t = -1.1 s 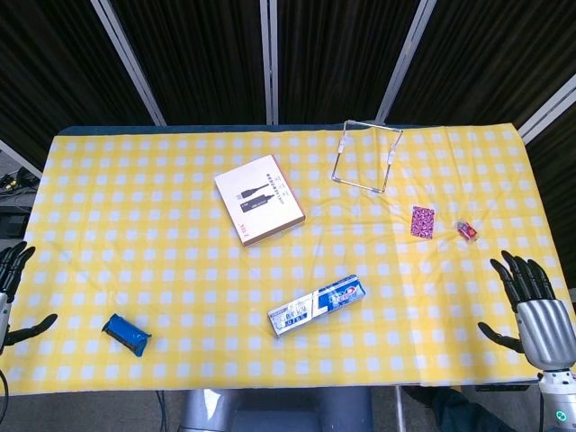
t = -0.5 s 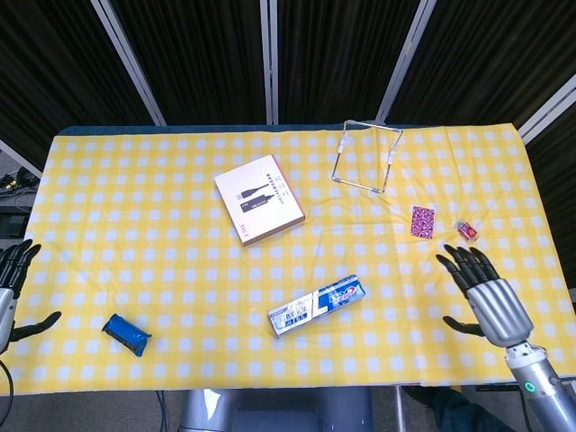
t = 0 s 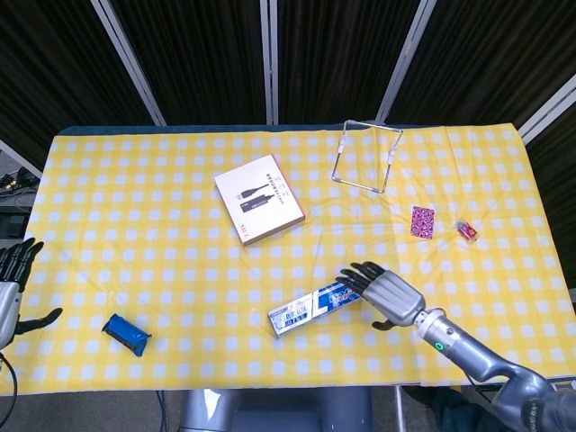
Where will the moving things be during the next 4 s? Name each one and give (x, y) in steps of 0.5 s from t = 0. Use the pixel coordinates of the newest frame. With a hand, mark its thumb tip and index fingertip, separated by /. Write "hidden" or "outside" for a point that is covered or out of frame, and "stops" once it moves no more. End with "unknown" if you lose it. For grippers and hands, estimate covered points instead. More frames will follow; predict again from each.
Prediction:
blue and white toothpaste box: (316, 306) (316, 306) (314, 301) (334, 270) (378, 227) (410, 203) (435, 182) (384, 240) (342, 274)
toothpaste tube: hidden hidden hidden hidden hidden (348, 240) (339, 224) (328, 217) (331, 218)
right robot hand: (373, 324)/(337, 279) (336, 316)/(303, 283) (327, 310)/(306, 283) (346, 279)/(328, 256) (377, 245)/(359, 229) (400, 226)/(382, 218) (426, 206)/(408, 191) (401, 257)/(376, 222) (375, 293)/(343, 246)

